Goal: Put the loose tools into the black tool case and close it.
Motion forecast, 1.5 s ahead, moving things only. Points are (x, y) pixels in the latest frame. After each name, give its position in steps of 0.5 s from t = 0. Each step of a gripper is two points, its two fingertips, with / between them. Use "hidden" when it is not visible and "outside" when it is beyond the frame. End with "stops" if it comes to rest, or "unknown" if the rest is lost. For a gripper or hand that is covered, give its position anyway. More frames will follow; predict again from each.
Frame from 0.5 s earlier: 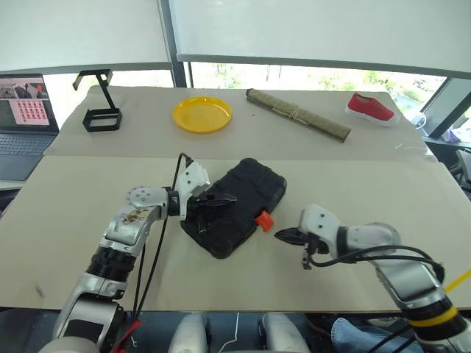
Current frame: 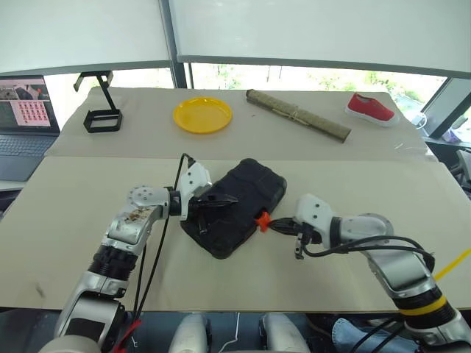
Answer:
left gripper: (238, 199)/(238, 201) (235, 199)/(236, 201) (227, 199)/(228, 206) (210, 196)/(214, 216)
right gripper: (268, 224)/(268, 226) (258, 222)/(258, 224) (260, 217)/(258, 223) (273, 207)/(268, 221)

